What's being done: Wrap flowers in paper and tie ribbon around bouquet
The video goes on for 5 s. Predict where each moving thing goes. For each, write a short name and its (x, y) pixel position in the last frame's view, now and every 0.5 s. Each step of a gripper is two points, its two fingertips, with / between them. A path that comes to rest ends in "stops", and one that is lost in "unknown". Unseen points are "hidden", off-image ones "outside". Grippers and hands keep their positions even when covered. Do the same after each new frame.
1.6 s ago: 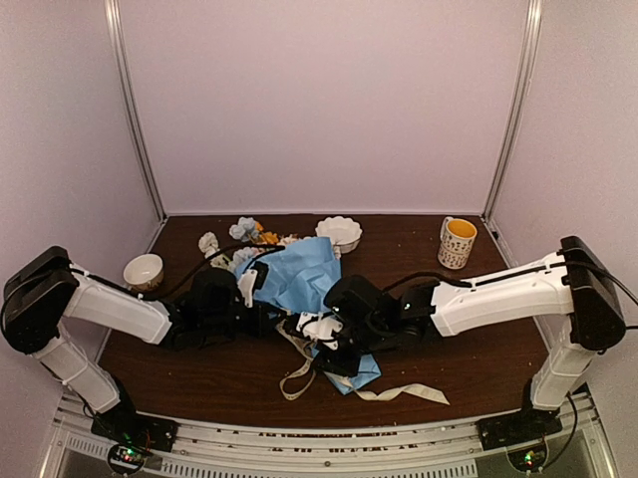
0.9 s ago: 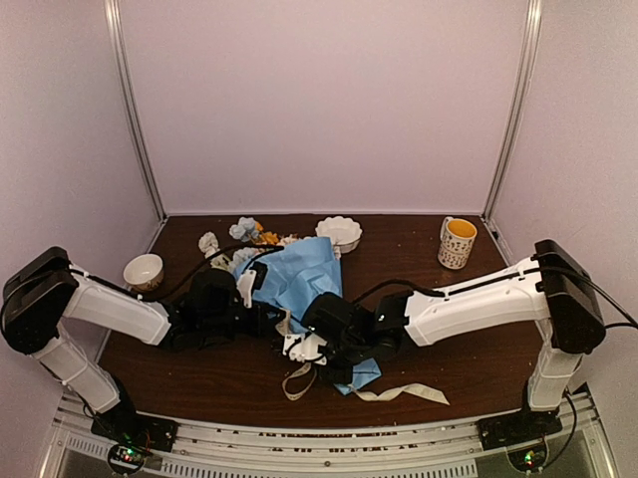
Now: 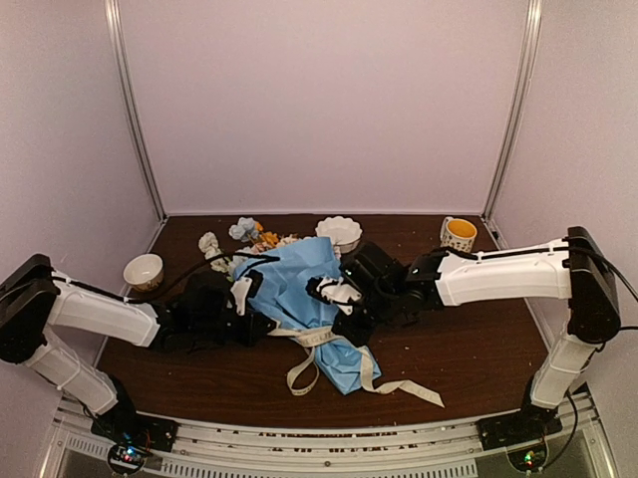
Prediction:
robot's left gripper: (274, 324)/(274, 324) (241, 315)/(263, 323) (281, 308)/(293, 327) (312, 312)/(319, 330) (307, 325)/(312, 342) (318, 333)/(318, 334) (318, 326)/(318, 327) (316, 340)/(318, 344) (315, 339)/(315, 339) (306, 334)/(306, 335) (303, 327)/(303, 328)
robot's right gripper: (334, 331)/(334, 331) (331, 339)/(332, 339) (331, 341)/(331, 340) (331, 339)/(331, 339) (332, 336)/(332, 336) (333, 338)/(333, 338) (326, 334)/(326, 333) (321, 332)/(321, 332) (319, 331)/(322, 330) (323, 320)/(331, 318) (309, 323)/(317, 320)

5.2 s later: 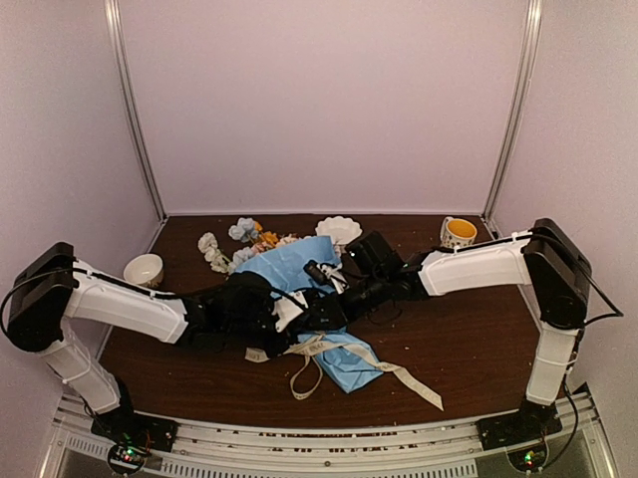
robot's left gripper: (306, 329)/(306, 329) (307, 331)/(307, 331) (303, 335)/(307, 345) (305, 344)/(309, 361) (302, 338)/(306, 347) (299, 327)/(305, 338) (301, 323)/(310, 340) (296, 319)/(306, 343) (296, 321)/(304, 339) (302, 323)/(308, 336) (305, 327)/(305, 327)
robot's right gripper: (306, 326)/(313, 323) (312, 333)/(316, 331) stops

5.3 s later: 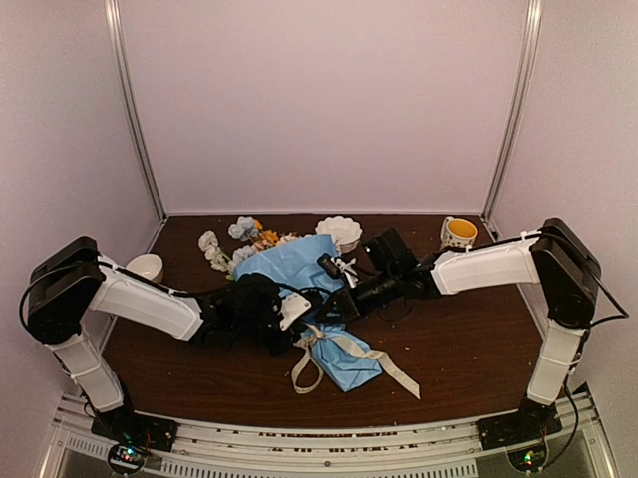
robot's right gripper: (315, 320)/(320, 318) (315, 317)/(318, 316) (312, 333)/(317, 330) (306, 333)/(313, 329) (304, 330)/(311, 328) (308, 328)/(308, 328) (312, 327)/(312, 327) (311, 325)/(313, 325) (314, 327)/(314, 327) stops

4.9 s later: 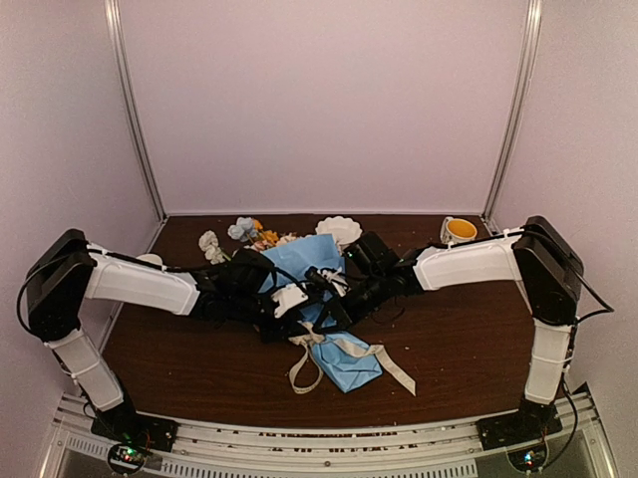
robot's left gripper: (302, 319)/(305, 333) (303, 319)/(307, 329) (305, 324)/(305, 324) (303, 323)/(303, 323) (302, 323)/(302, 323) (302, 323)/(302, 323) (301, 322)/(301, 322) (301, 322)/(301, 322) (291, 306)/(299, 323) (262, 307)/(273, 329) (263, 324)/(271, 337)
robot's right gripper: (316, 329)/(316, 329) (312, 328)/(313, 328) (313, 324)/(316, 322) (315, 315)/(319, 314) (310, 317)/(315, 316) (305, 324)/(311, 323) (301, 321)/(309, 321) (307, 324)/(308, 324) (311, 323)/(311, 322) stops

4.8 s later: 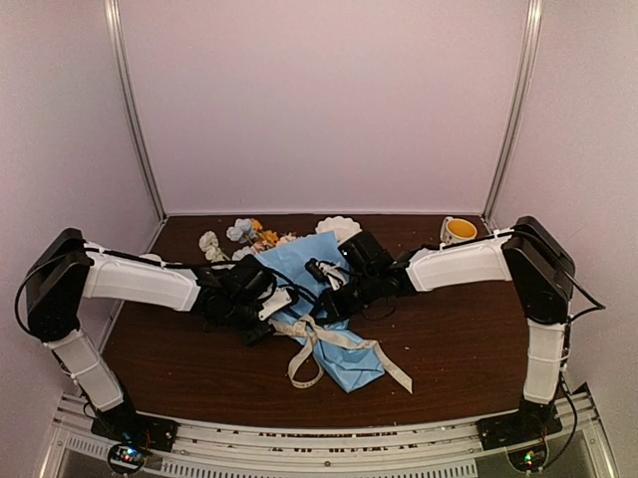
cream printed ribbon: (331, 346) (330, 344) (328, 339) (325, 335) (332, 336) (334, 336) (333, 336) (333, 336) (328, 337) (312, 341) (304, 343)
robot's left gripper: (260, 317)/(270, 335) (262, 340)/(262, 340) (261, 346)/(261, 346) (260, 345)/(260, 345) (261, 345)/(261, 346) (262, 344)/(262, 345) (256, 344)/(256, 344) (256, 344)/(256, 344) (247, 347)/(247, 347) (231, 353)/(236, 356) (233, 337)/(255, 357)
robot's right gripper: (310, 319)/(310, 319) (316, 313)/(317, 313) (341, 311)/(341, 311) (378, 322)/(378, 322) (398, 330)/(399, 330) (404, 333)/(405, 333) (406, 332)/(407, 332) (406, 333)/(407, 333) (394, 340)/(394, 340) (364, 352)/(364, 352) (380, 311)/(389, 309)

